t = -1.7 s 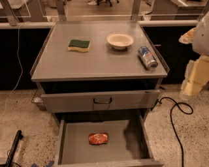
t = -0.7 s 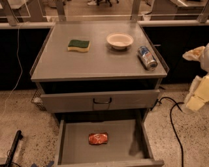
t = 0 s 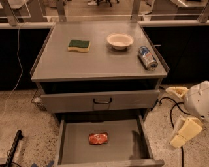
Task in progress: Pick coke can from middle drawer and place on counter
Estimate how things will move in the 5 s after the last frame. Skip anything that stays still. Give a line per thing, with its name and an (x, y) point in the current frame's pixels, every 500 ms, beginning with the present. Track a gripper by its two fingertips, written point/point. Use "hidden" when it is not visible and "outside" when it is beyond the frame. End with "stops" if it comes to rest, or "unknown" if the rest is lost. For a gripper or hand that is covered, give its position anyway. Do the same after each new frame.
white gripper with yellow fingers: (166, 90)/(170, 147) (153, 96)/(156, 153) (140, 103)/(141, 159) (130, 108)/(127, 161) (119, 114)/(112, 164) (113, 114)/(102, 160) (112, 111)/(100, 155) (109, 115)/(98, 158) (110, 119)/(100, 159) (113, 123)/(104, 159) (111, 123)/(102, 156)

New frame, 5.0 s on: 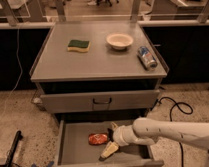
red coke can: (98, 139) (98, 139) (98, 139) (98, 139) (96, 142) (96, 141) (97, 140) (99, 138) (105, 132) (109, 123) (113, 120)
white gripper with yellow fingers: (111, 123)/(102, 156) (107, 122)/(98, 154) (105, 123)/(97, 153) (105, 127)/(96, 154) (100, 134)/(97, 146) (100, 134)/(97, 146) (101, 133)/(97, 145) (104, 131)/(100, 143) (109, 125)/(106, 138) (113, 115)/(109, 129) (118, 110)/(115, 126)

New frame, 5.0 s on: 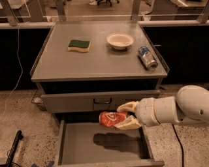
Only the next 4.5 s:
red coke can: (113, 120) (110, 114) (100, 97) (94, 78) (94, 66) (95, 61) (97, 61) (97, 62) (97, 60) (98, 58)
white gripper with yellow fingers: (118, 110)/(115, 126) (114, 103)/(112, 120) (103, 86)/(102, 102) (97, 67)/(97, 83) (96, 56)/(96, 70) (98, 51)/(97, 64) (99, 52)/(97, 63) (100, 52)/(97, 63) (101, 48)/(98, 65) (103, 45)/(98, 68)

